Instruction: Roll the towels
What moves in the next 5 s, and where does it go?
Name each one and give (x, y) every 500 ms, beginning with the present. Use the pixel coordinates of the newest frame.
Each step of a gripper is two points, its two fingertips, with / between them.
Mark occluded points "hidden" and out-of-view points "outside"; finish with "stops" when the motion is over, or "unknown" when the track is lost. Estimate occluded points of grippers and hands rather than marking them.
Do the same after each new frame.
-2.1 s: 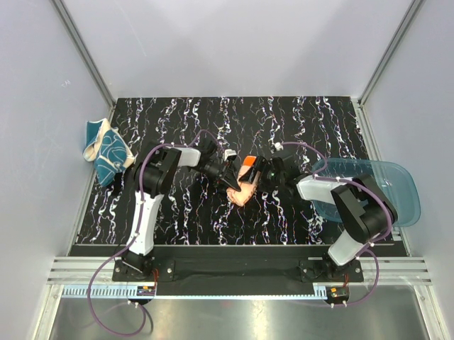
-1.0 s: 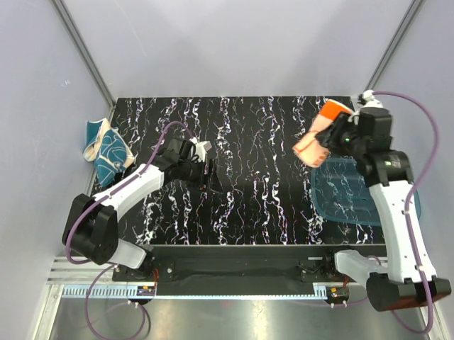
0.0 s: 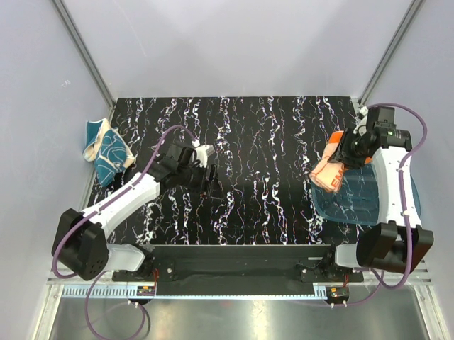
orange rolled towel: (336, 162) (309, 177) (245, 160) (259, 168) (269, 168) (267, 169) (272, 171) (279, 175) (277, 175) (276, 177) (281, 177)
translucent blue plastic bin: (365, 192) (339, 187) (283, 176) (262, 168) (261, 168) (262, 169) (260, 171) (254, 170) stops
robot's left gripper: (211, 194)/(224, 196) (208, 193)/(222, 196) (198, 190)/(212, 194) (194, 189)/(209, 192) (205, 177)/(221, 178) (216, 179)/(218, 179) (211, 176)/(213, 176) (207, 175)/(209, 175) stops
robot's right gripper: (330, 161)/(338, 165) (323, 184)/(331, 187) (249, 162)/(254, 165) (253, 168)/(257, 171) (265, 170)/(269, 172) (266, 171)/(269, 172) (272, 173)/(277, 173) (272, 176)/(290, 175) (273, 160)/(295, 159) (232, 185)/(247, 183) (254, 180)/(270, 182)

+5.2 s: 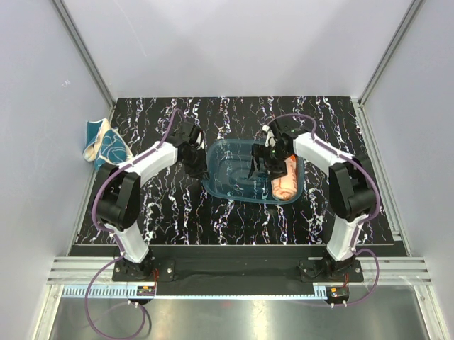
orange rolled towel: (284, 177) (306, 185) (331, 192) (361, 196) (371, 205) stops
teal and cream Doraemon towel: (107, 150) (107, 150) (107, 150) (107, 150) (107, 150) (107, 150) (107, 150) (107, 150) (107, 150) (120, 146) (176, 164)
translucent blue plastic bin: (254, 171) (280, 179) (307, 186) (340, 190) (351, 199) stops
robot's left gripper: (206, 178)/(208, 178) (217, 181)/(218, 181) (258, 188)/(260, 188) (291, 196)/(293, 195) (287, 208)/(304, 204) (247, 169)/(264, 161) (130, 167)/(148, 151) (107, 187)/(122, 170) (106, 177)/(112, 171) (156, 149)/(157, 149) (178, 171)/(203, 170)
robot's right gripper: (250, 177)/(268, 179) (250, 153)/(269, 153) (272, 151)/(295, 151) (289, 139)/(314, 141) (287, 142)/(311, 145) (281, 140)/(304, 143) (270, 152)/(291, 155) (265, 162)/(284, 165) (264, 168)/(283, 170) (266, 167)/(286, 169) (269, 166)/(290, 168)

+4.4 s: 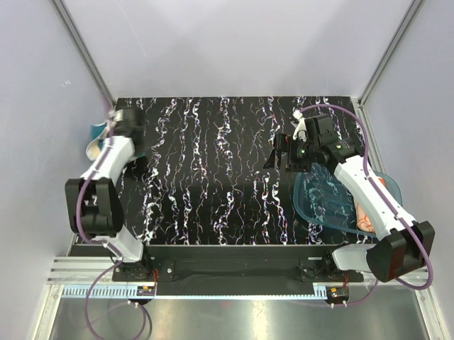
teal and cream Doraemon towel: (112, 143) (169, 162) (181, 166) (181, 166) (181, 166) (179, 163) (181, 163) (181, 179) (183, 181) (185, 181) (191, 176)
robot's left gripper: (141, 152)/(141, 152) (181, 174)/(206, 174) (153, 145)/(173, 139) (159, 150)/(175, 146) (162, 149)/(169, 147) (170, 130)/(170, 130) (166, 155)/(166, 155) (176, 179)/(176, 179) (188, 173)/(188, 173) (191, 173)/(191, 173) (180, 164)/(196, 171)
robot's right gripper: (265, 167)/(285, 169) (269, 166)/(290, 168) (260, 166)/(280, 169) (259, 171)/(279, 174) (258, 173)/(278, 176) (257, 168)/(276, 171) (246, 139)/(264, 143) (222, 165)/(239, 165) (207, 169)/(217, 165) (197, 172)/(202, 169) (198, 171)/(198, 171)

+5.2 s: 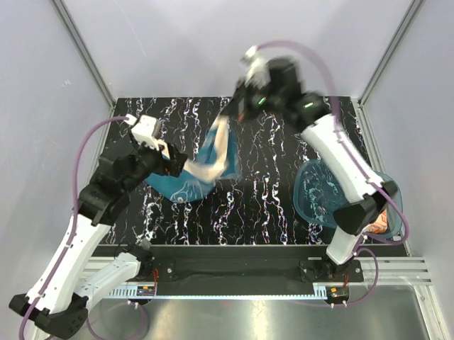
teal and cream Doraemon towel: (199, 167) (252, 122) (263, 128) (283, 135) (296, 179) (281, 184) (282, 185) (282, 185) (282, 185) (272, 185) (232, 179)
robot's left gripper: (165, 147)/(188, 154) (161, 146)/(185, 150) (182, 154)/(202, 157) (197, 159)/(216, 159) (222, 183)/(235, 186) (228, 212)/(240, 214) (238, 218)/(250, 217) (241, 221)/(246, 221) (242, 220)/(242, 220) (219, 198)/(219, 198) (152, 131)/(152, 131)
robot's right gripper: (220, 115)/(220, 115) (271, 72)/(271, 72) (260, 60)/(260, 60) (340, 72)/(340, 72) (310, 102)/(310, 102) (308, 109)/(308, 109) (309, 112)/(309, 112) (310, 112)/(310, 112) (310, 112)/(310, 112) (309, 112)/(309, 112) (287, 98)/(287, 98)

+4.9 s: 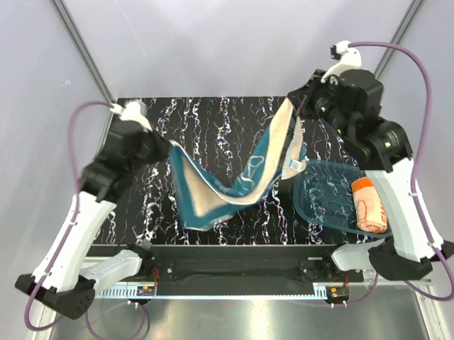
teal and cream Doraemon towel: (237, 178) (214, 181) (200, 198) (200, 193) (203, 178) (206, 164) (203, 162) (194, 158) (194, 163) (194, 170) (194, 173)
robot's left gripper: (172, 144)/(172, 144) (105, 152)/(105, 152) (110, 144)/(110, 144) (125, 152)/(125, 152) (118, 131)/(118, 131) (122, 132)/(122, 132) (119, 124)/(119, 124) (104, 117)/(104, 117) (100, 137)/(100, 137) (100, 160)/(100, 160) (100, 169)/(100, 169)
robot's right gripper: (291, 94)/(291, 94) (302, 131)/(302, 131) (278, 132)/(278, 132) (269, 133)/(269, 133) (277, 127)/(277, 128) (278, 127)/(280, 128) (277, 124)/(277, 124) (274, 124)/(274, 124) (276, 129)/(276, 129) (277, 160)/(277, 160) (275, 176)/(275, 176)

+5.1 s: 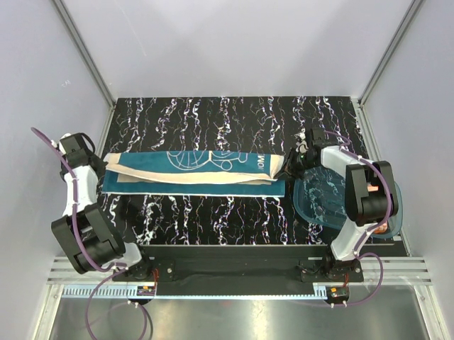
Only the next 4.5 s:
orange rolled towel: (371, 205) (372, 206) (381, 208) (389, 210) stops
teal and cream Doraemon towel: (194, 174) (194, 174) (195, 176) (194, 176) (194, 176) (194, 176) (198, 176) (217, 176) (205, 174) (192, 172)
translucent blue plastic bin: (348, 198) (348, 199) (359, 203) (367, 205) stops
robot's left gripper: (99, 170)/(99, 170) (100, 177)/(100, 177) (99, 182)/(99, 182) (84, 189)/(98, 173) (110, 163)/(130, 150) (156, 169)/(179, 165) (151, 175)/(175, 172) (156, 177)/(180, 175) (146, 173)/(172, 171) (118, 182)/(145, 173)
robot's right gripper: (275, 178)/(275, 178) (278, 181)/(278, 181) (283, 182)/(287, 184) (284, 180)/(296, 185) (282, 173)/(293, 178) (277, 182)/(282, 184) (280, 184)/(280, 184) (310, 174)/(310, 174) (262, 143)/(262, 143) (194, 142)/(194, 142)

